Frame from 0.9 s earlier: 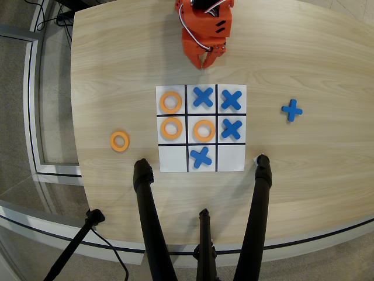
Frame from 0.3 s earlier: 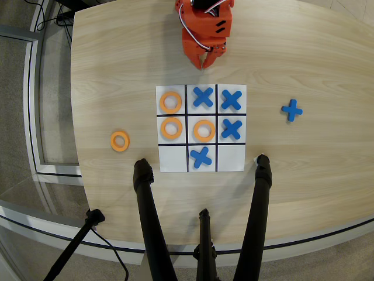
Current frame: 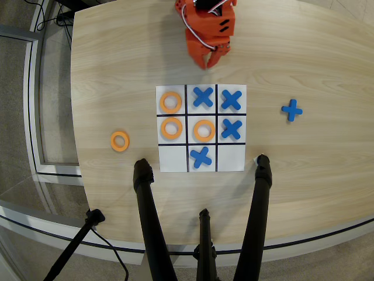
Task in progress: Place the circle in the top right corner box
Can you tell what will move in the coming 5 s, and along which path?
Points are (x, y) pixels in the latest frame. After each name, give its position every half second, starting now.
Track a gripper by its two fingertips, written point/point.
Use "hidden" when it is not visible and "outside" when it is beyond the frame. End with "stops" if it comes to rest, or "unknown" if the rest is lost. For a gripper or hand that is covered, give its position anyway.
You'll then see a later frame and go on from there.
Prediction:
gripper: (203, 66)/(203, 66) (198, 63)/(202, 63) (164, 90)/(174, 93) (130, 136)/(144, 143) (118, 148)/(130, 156) (119, 146)/(131, 153) (122, 134)/(134, 142) (130, 119)/(138, 126) (130, 117)/(131, 118) (155, 146)/(157, 147) (184, 168)/(186, 168)

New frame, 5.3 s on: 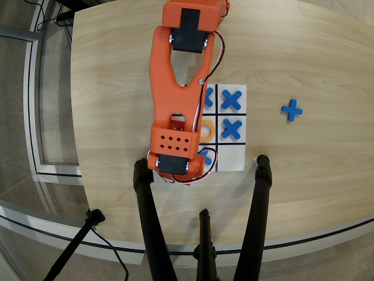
gripper: (176, 167)/(178, 168) (176, 162)/(177, 163) (179, 160)/(181, 161) (179, 161)/(181, 162) (179, 162)/(186, 164) (169, 155)/(179, 158) (192, 77)/(200, 78) (197, 69)/(200, 69) (180, 64)/(180, 64) (145, 21)/(145, 21) (145, 15)/(145, 15)

